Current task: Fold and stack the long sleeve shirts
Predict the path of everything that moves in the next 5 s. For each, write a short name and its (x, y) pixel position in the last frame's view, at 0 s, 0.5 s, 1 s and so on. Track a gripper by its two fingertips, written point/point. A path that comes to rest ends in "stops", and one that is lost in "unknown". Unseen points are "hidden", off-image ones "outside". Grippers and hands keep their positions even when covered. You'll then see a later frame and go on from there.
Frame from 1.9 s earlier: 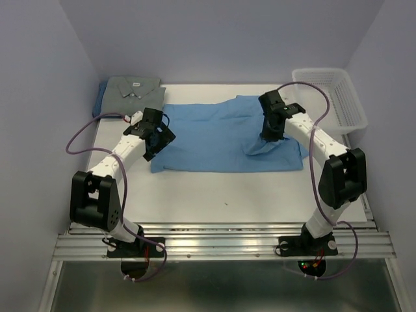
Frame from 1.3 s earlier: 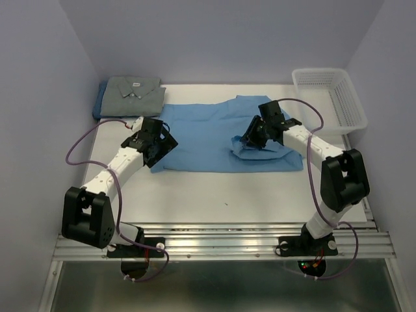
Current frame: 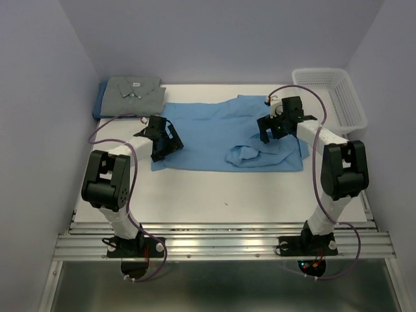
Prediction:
robot's left gripper: (165, 157)/(181, 148) (163, 146)/(180, 137) (167, 140)/(185, 132) (177, 134)/(194, 127) (191, 141)/(209, 135) (214, 152)/(231, 146) (235, 167)/(252, 162) (243, 173)/(261, 172) (258, 183)/(278, 189) (253, 175)/(269, 180) (240, 183)/(240, 183)
robot's right gripper: (260, 139)/(277, 131) (267, 132)/(267, 132) (281, 113)/(281, 113) (276, 148)/(276, 148) (266, 157)/(266, 157) (264, 157)/(264, 157) (260, 171)/(260, 171) (285, 139)/(296, 157) (308, 130)/(325, 148) stops

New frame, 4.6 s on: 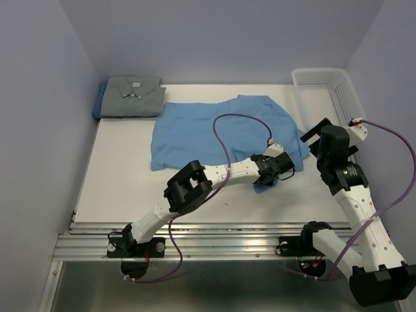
robot's left gripper: (258, 178)/(264, 180) (229, 167)/(229, 167) (192, 142)/(192, 142) (208, 101)/(208, 101) (188, 119)/(188, 119) (172, 138)/(174, 138) (166, 143)/(170, 144) (164, 145)/(168, 146) (149, 152)/(163, 153) (165, 136)/(186, 132) (178, 153)/(197, 149)
robot's right gripper: (310, 132)/(328, 149) (305, 132)/(324, 147) (304, 133)/(325, 146) (303, 134)/(324, 147) (303, 134)/(324, 146) (298, 136)/(320, 148) (296, 138)/(318, 149) (292, 140)/(314, 150) (289, 143)/(311, 152) (249, 151)/(266, 154) (252, 160)/(270, 165)

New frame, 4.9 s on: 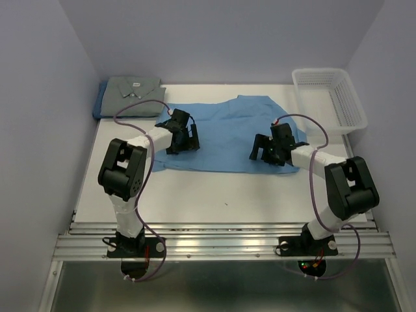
light blue long sleeve shirt: (229, 136) (225, 150) (222, 158) (222, 158) (222, 159) (222, 160) (223, 154) (227, 161) (228, 163) stops
robot's left gripper: (177, 152)/(196, 148) (175, 176)/(193, 170) (155, 139)/(175, 129) (137, 133)/(154, 123) (144, 135)/(160, 128) (159, 133)/(159, 133) (154, 122)/(154, 122) (155, 143)/(155, 143) (158, 160)/(158, 160) (149, 165)/(167, 155) (151, 143)/(169, 133)
robot's right gripper: (250, 159)/(268, 163) (262, 185)/(281, 192) (263, 128)/(284, 134) (245, 94)/(265, 95) (239, 106)/(258, 105) (242, 116)/(256, 116) (249, 102)/(249, 102) (255, 111)/(255, 111) (259, 142)/(262, 142) (254, 130)/(273, 130) (217, 116)/(235, 110)

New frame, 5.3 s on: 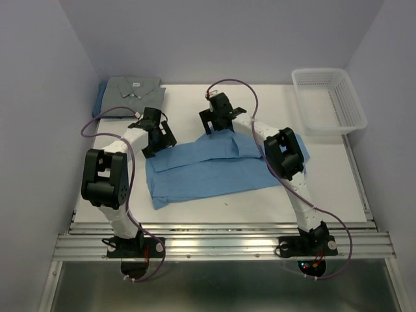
light blue long sleeve shirt: (226, 167) (225, 166) (236, 157) (232, 161) (226, 166) stops
robot's left gripper: (155, 154)/(173, 145) (155, 158)/(172, 149) (155, 156)/(172, 148) (156, 144)/(173, 135) (159, 164)/(176, 153) (155, 172)/(171, 160) (184, 185)/(205, 181) (196, 179)/(215, 176) (211, 172)/(211, 172) (200, 143)/(200, 143) (185, 146)/(185, 146)
robot's right gripper: (209, 129)/(226, 122) (223, 118)/(223, 118) (275, 75)/(275, 75) (237, 117)/(237, 117) (206, 141)/(206, 141) (180, 161)/(192, 150) (234, 120)/(255, 121) (256, 140)/(276, 143) (258, 145)/(280, 148) stops

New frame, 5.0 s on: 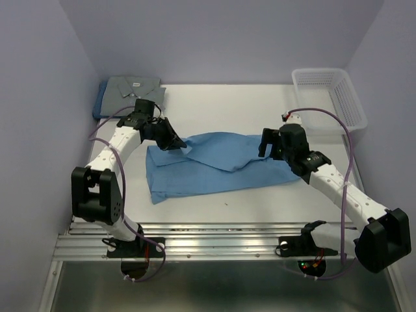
light blue long sleeve shirt: (224, 165) (226, 164) (226, 163) (226, 164) (223, 164) (223, 164) (223, 164) (221, 164) (219, 155) (218, 160) (214, 159)
robot's left gripper: (185, 146)/(185, 146) (168, 153)/(168, 153) (169, 146)/(169, 146) (171, 154)/(171, 154) (155, 165)/(161, 152) (121, 142)/(134, 125) (179, 126)/(198, 115) (163, 155)/(180, 146) (142, 188)/(160, 176) (181, 202)/(202, 193) (178, 180)/(200, 173)
robot's right gripper: (260, 147)/(282, 148) (258, 150)/(280, 150) (251, 147)/(271, 151) (259, 134)/(278, 141) (251, 131)/(270, 132) (252, 121)/(273, 121) (240, 130)/(259, 128) (239, 136)/(257, 136) (226, 117)/(244, 117) (189, 123)/(203, 116) (204, 131)/(220, 124)

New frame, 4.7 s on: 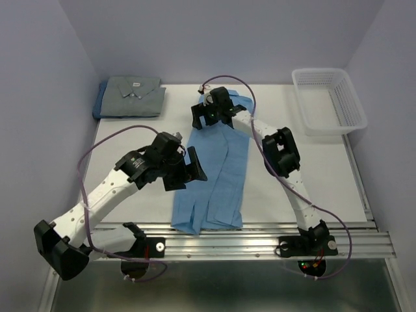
light blue long sleeve shirt: (217, 161) (213, 158) (208, 155) (209, 152) (216, 155) (223, 158) (223, 158) (223, 158) (223, 154) stops
robot's left gripper: (185, 186)/(206, 179) (180, 175)/(201, 168) (185, 123)/(204, 116) (173, 111)/(191, 107) (173, 137)/(191, 132) (180, 180)/(199, 172) (178, 192)/(196, 183) (176, 192)/(194, 182) (177, 190)/(196, 180) (180, 191)/(199, 182) (191, 205)/(203, 200)
robot's right gripper: (193, 126)/(207, 118) (203, 154)/(219, 147) (210, 173)/(225, 164) (212, 164)/(215, 148) (232, 177)/(235, 161) (228, 153)/(244, 147) (220, 134)/(239, 133) (228, 137)/(228, 137) (223, 118)/(223, 118) (229, 127)/(232, 126) (222, 128)/(240, 124)

